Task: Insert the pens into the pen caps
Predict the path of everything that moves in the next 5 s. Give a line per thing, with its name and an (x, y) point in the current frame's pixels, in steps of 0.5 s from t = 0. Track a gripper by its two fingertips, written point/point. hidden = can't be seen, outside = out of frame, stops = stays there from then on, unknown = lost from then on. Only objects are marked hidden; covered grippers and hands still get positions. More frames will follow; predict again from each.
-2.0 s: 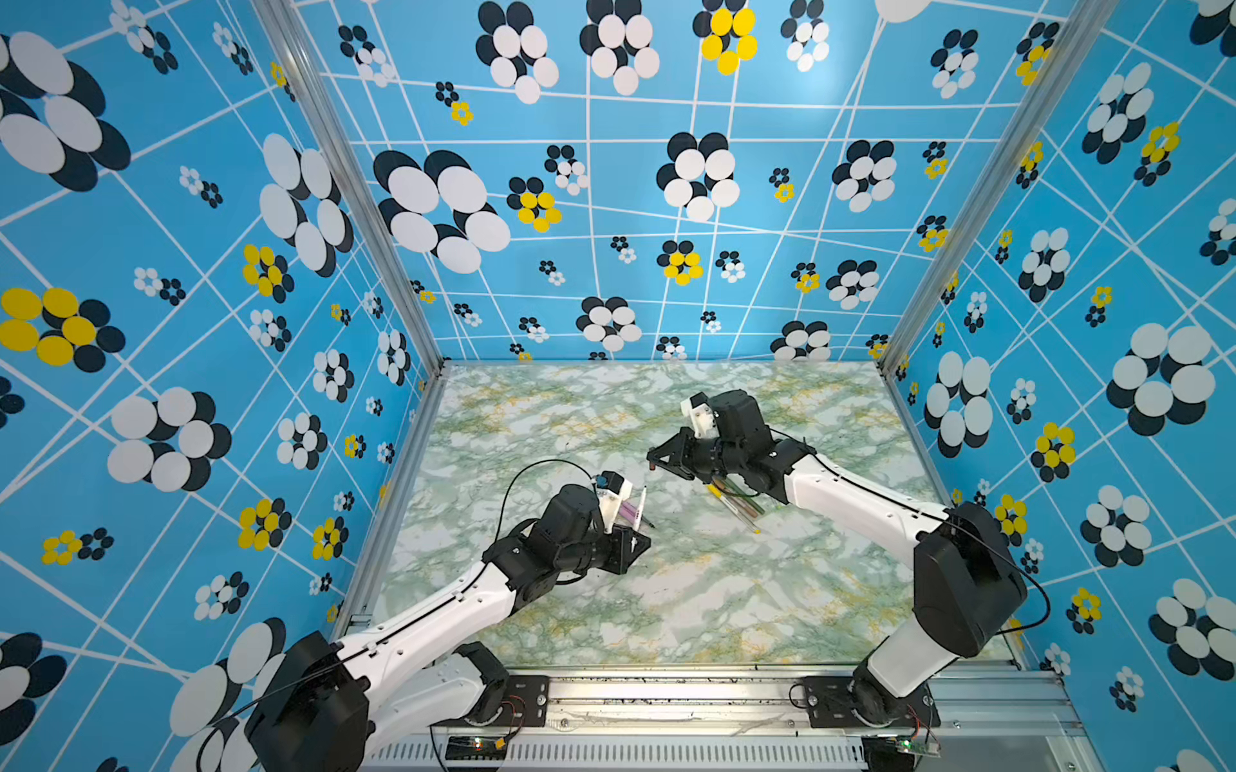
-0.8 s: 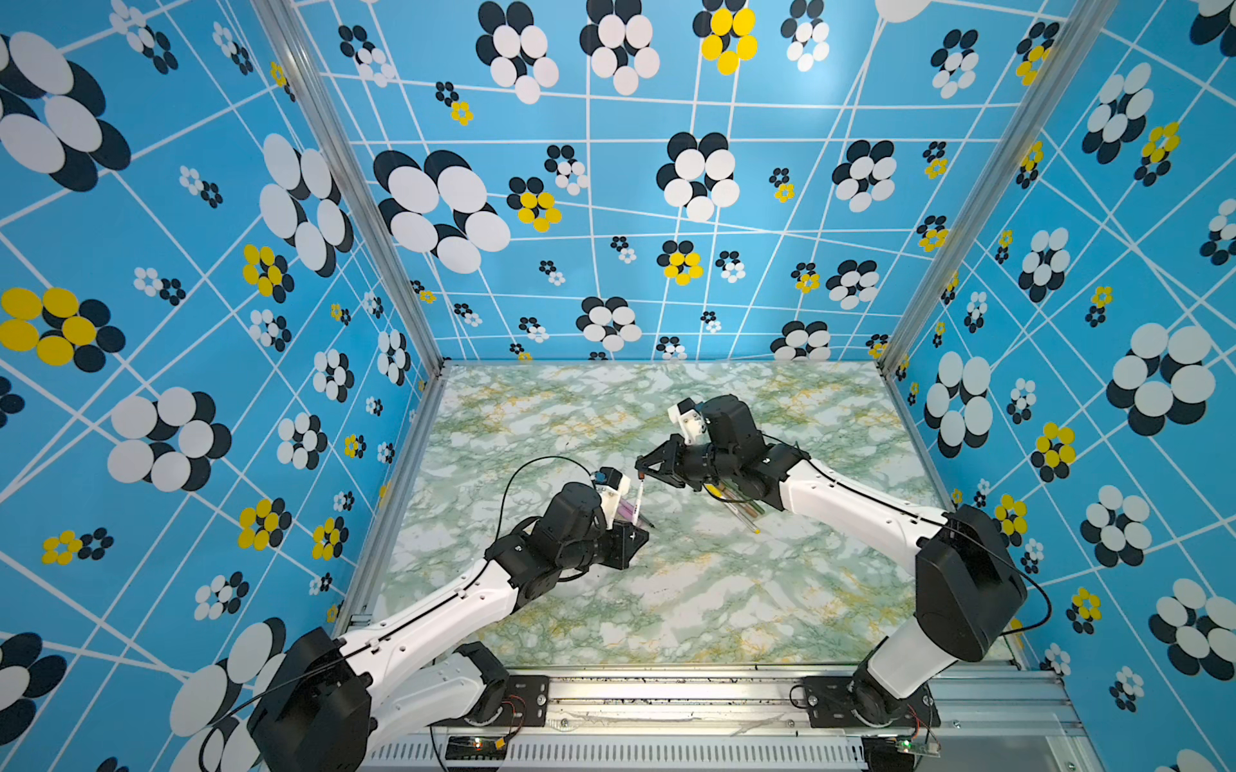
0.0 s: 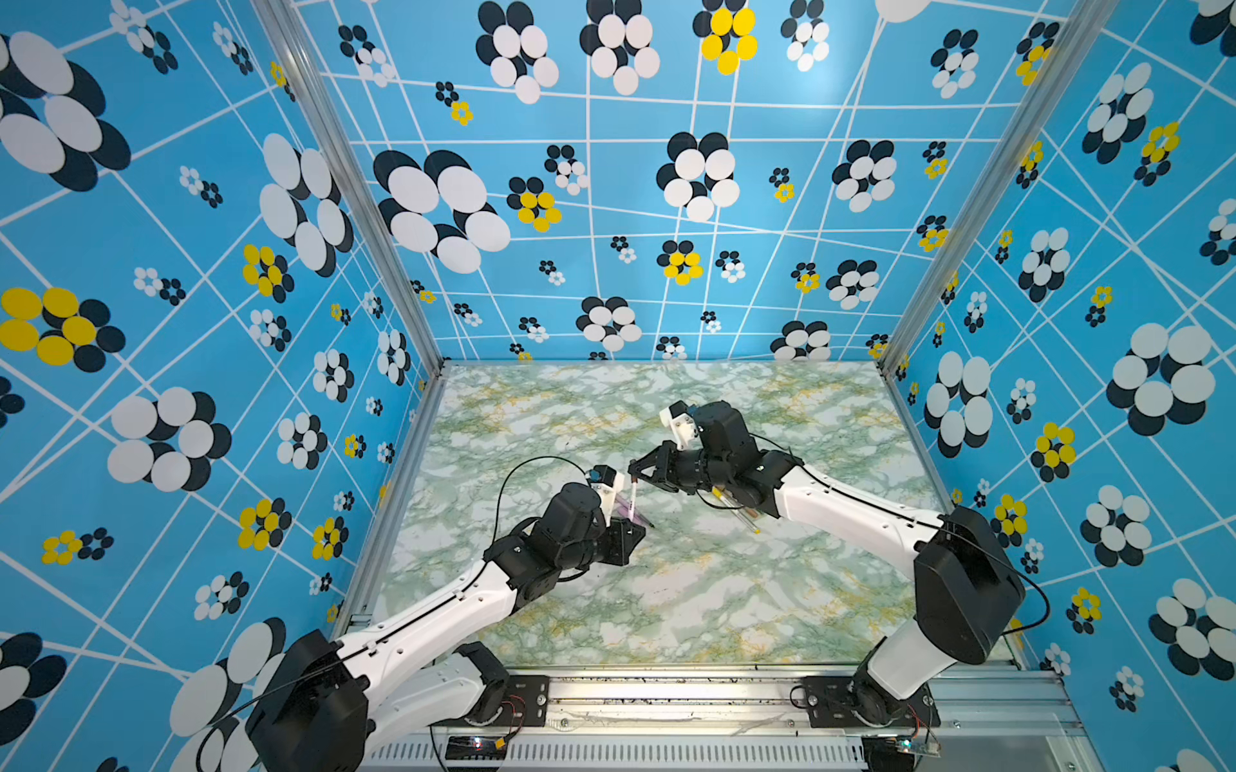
white pen: (631, 511) (630, 503) (630, 491) (629, 484) (628, 479) (632, 476) (643, 469) (646, 470) (655, 471) (690, 494) (708, 517)
brown pen cap: (635, 471) (632, 467) (633, 460) (631, 455) (630, 449) (636, 445) (651, 438) (651, 439) (659, 440) (686, 450) hidden
robot's left gripper: (641, 531)/(644, 532) (642, 519)/(645, 519) (640, 511)/(644, 511) (637, 510)/(640, 510) (638, 498)/(642, 499) (646, 496)/(649, 496) (658, 489)/(661, 489) (660, 486)/(663, 486) (659, 488)/(669, 488) (627, 510)/(650, 514) (623, 510)/(647, 515)
robot's right gripper: (629, 470)/(632, 471) (627, 467)/(630, 468) (629, 461)/(631, 462) (626, 462)/(629, 463) (624, 457)/(627, 458) (634, 454)/(636, 454) (630, 469)/(637, 470) (637, 467)/(643, 468) (649, 468)/(652, 469) (689, 494)/(692, 494) (699, 508)/(702, 507)

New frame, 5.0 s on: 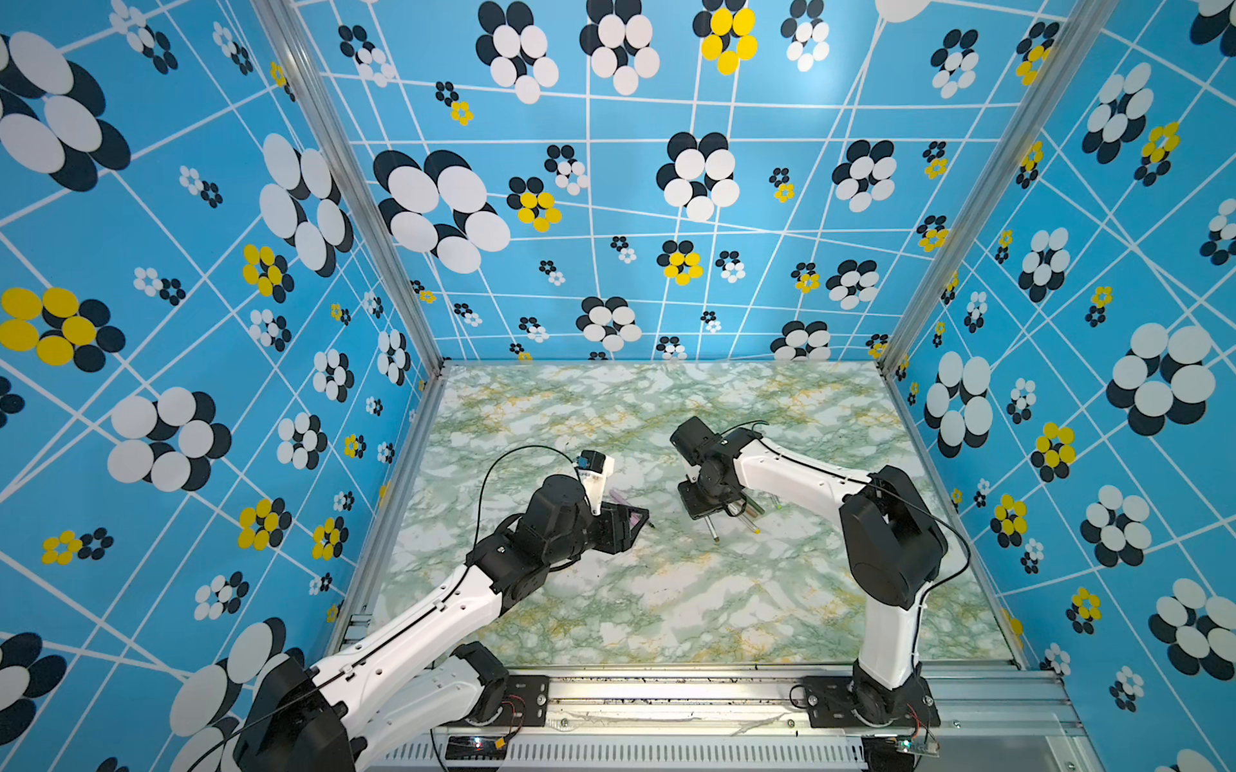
robot's left gripper: (623, 510)/(648, 515) (621, 510)/(645, 515) (619, 512)/(644, 517) (607, 509)/(637, 514) (555, 483)/(595, 478) (551, 465)/(590, 467) (580, 463)/(603, 486) (605, 485)/(614, 512) (605, 486)/(612, 511) (616, 486)/(621, 506) (625, 489)/(628, 500)
robot's right gripper: (699, 508)/(702, 507) (708, 507)/(711, 506) (711, 508)/(719, 503) (702, 493)/(718, 486) (635, 524)/(653, 515) (642, 523)/(660, 515) (693, 529)/(712, 526) (712, 532)/(729, 532) stops

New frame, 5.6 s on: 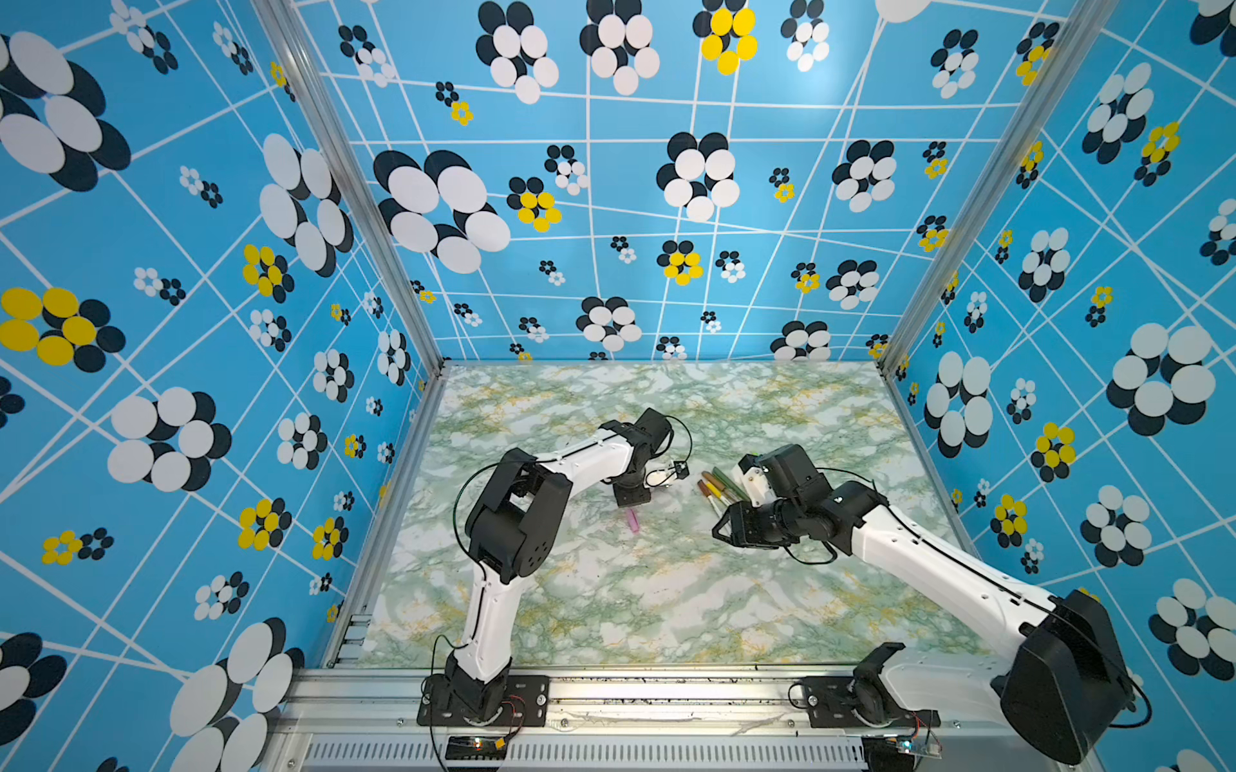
pink pen: (633, 502) (639, 497) (645, 492) (654, 480) (663, 467) (674, 469) (686, 488) (688, 495) (680, 494) (672, 497) (642, 502)
robot's left gripper: (631, 492)/(632, 496) (633, 492)/(634, 495) (643, 486)/(647, 496) (648, 494)/(650, 497) (653, 483)/(655, 486) (677, 466)/(680, 468) (691, 486)/(695, 488) (691, 493)/(694, 494) (685, 491)/(692, 494) (683, 500)/(686, 502) (650, 501)/(654, 502)
robot's right gripper: (714, 533)/(732, 535) (719, 528)/(736, 530) (731, 514)/(749, 518) (741, 504)/(759, 509) (745, 495)/(763, 501) (735, 473)/(752, 478) (701, 467)/(721, 473) (679, 474)/(691, 477) (678, 471)/(681, 471) (673, 468)/(676, 469) (667, 461)/(680, 463)

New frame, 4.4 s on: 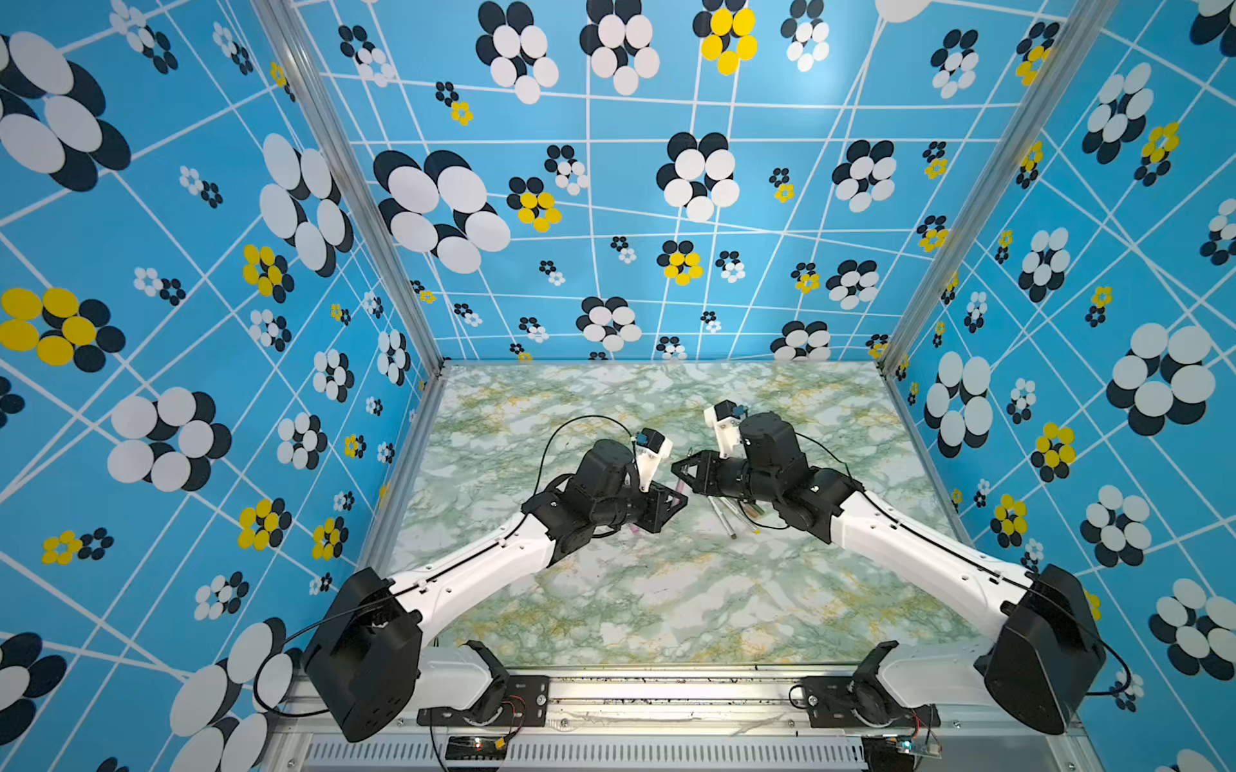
pink pen: (674, 496) (656, 501) (590, 507) (537, 512) (537, 514) (537, 515) (541, 514) (562, 513) (611, 519) (631, 517) (631, 517)
pink pen cap: (631, 521) hidden hidden (631, 521) hidden hidden hidden hidden (651, 456) (642, 460) (637, 462)
robot's left gripper: (682, 500)/(687, 502) (665, 501)/(669, 502) (577, 513)/(581, 512) (545, 525)/(549, 524) (544, 527)/(548, 526) (545, 527)/(549, 526) (548, 526)/(552, 526) (566, 526)/(570, 525) (622, 542)/(626, 542) (636, 534)/(639, 535) (634, 532)/(638, 533)
robot's right gripper: (673, 467)/(676, 468) (667, 464)/(679, 466) (653, 487)/(670, 486) (616, 519)/(633, 510) (625, 525)/(639, 517) (626, 522)/(634, 517) (638, 515)/(644, 513) (647, 489)/(652, 489) (644, 448)/(648, 450) (636, 454)/(640, 456) (631, 458)/(634, 460)

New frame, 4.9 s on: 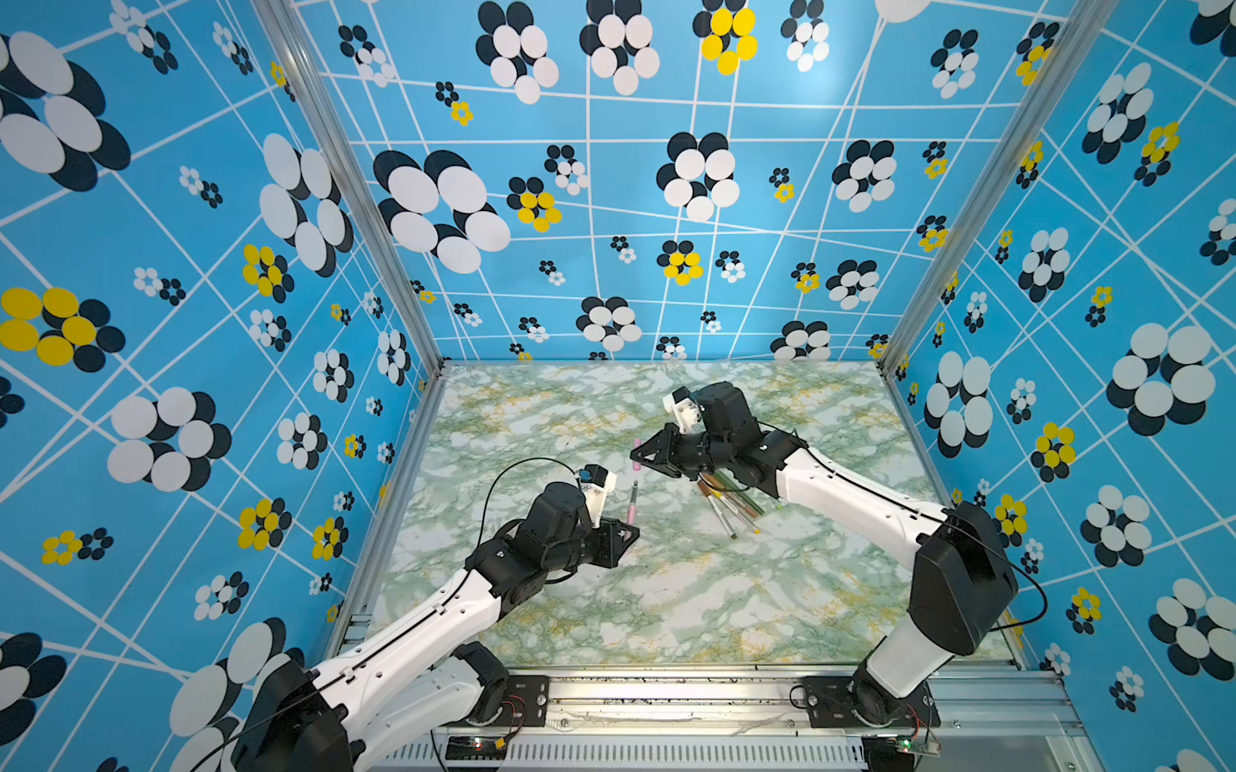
pink pen: (631, 517) (630, 515) (628, 514) (626, 512) (624, 506) (622, 494) (614, 492) (609, 491) (607, 483) (610, 466) (615, 451)
pink pen cap: (637, 461) (633, 465) (630, 467) (627, 470) (624, 475) (622, 463) (614, 463) (608, 462) (605, 453) (606, 435) (608, 420)
robot's left gripper: (635, 533)/(638, 533) (634, 532)/(637, 532) (632, 529)/(636, 530) (632, 528)/(636, 528) (630, 521)/(634, 521) (627, 508)/(630, 507) (617, 509)/(621, 508) (614, 506)/(617, 505) (613, 501)/(616, 501) (621, 479)/(624, 479) (622, 463)/(625, 463)
robot's right gripper: (632, 455)/(635, 457) (629, 460)/(633, 462) (626, 464)/(630, 466) (622, 468)/(626, 469) (618, 477)/(621, 478) (617, 469)/(621, 470) (607, 473)/(611, 473) (600, 473)/(604, 473) (600, 468)/(603, 468) (610, 456)/(617, 456) (622, 464)/(633, 463)

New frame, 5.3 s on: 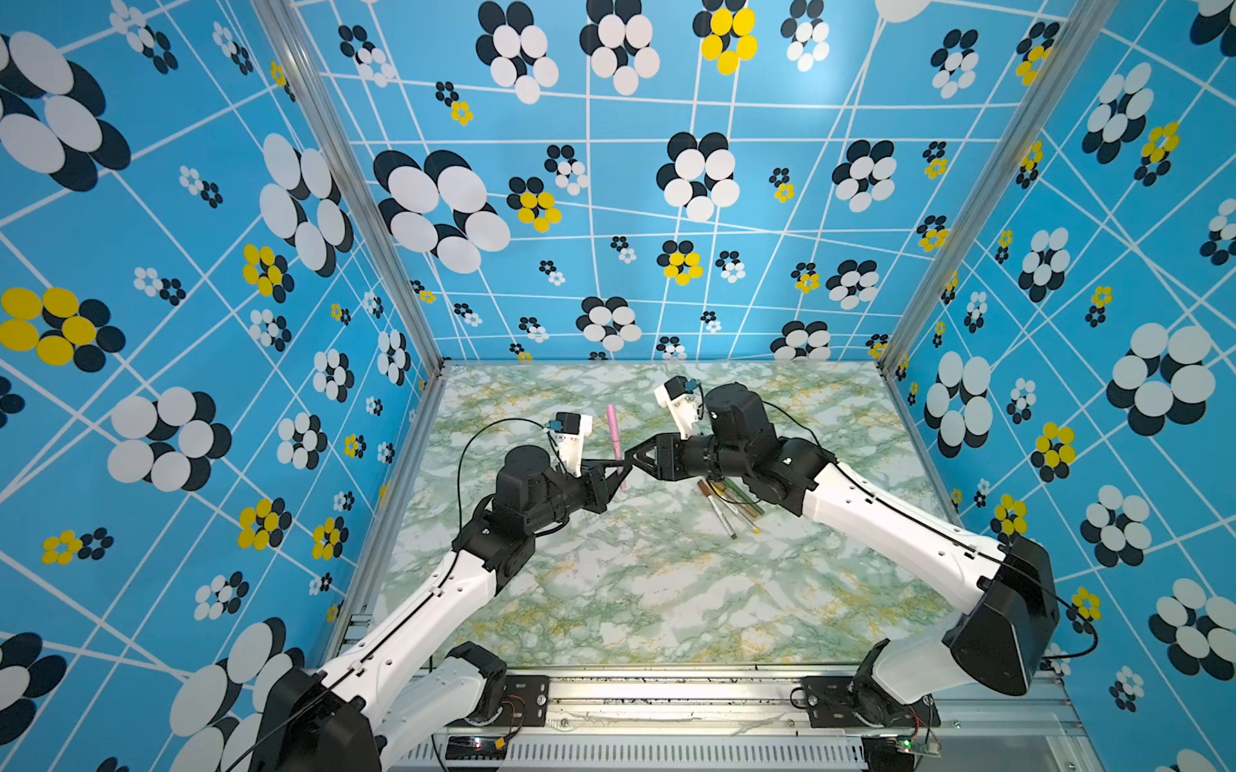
pink pen: (618, 450) (624, 454) (627, 455) (657, 457) (677, 482) (697, 506) (705, 516) stops
pink pen cap: (612, 419) (622, 421) (625, 424) (657, 425) hidden hidden hidden hidden hidden (689, 496) (689, 496)
robot's left gripper: (628, 465)/(631, 465) (636, 471)/(639, 472) (637, 472)/(640, 472) (619, 483)/(639, 490) (601, 495)/(628, 504) (599, 497)/(627, 505) (598, 496)/(625, 504) (599, 495)/(626, 503) (569, 474)/(603, 479) (460, 471)/(511, 452) (446, 494)/(496, 478)
robot's right gripper: (626, 456)/(637, 454) (620, 451)/(630, 450) (620, 456)/(624, 455) (650, 452)/(654, 452) (682, 506)/(686, 505) (696, 508)/(700, 506) (700, 511)/(705, 509) (701, 513)/(708, 509) (689, 489)/(703, 484) (801, 430)/(818, 433) (832, 463)/(854, 467)

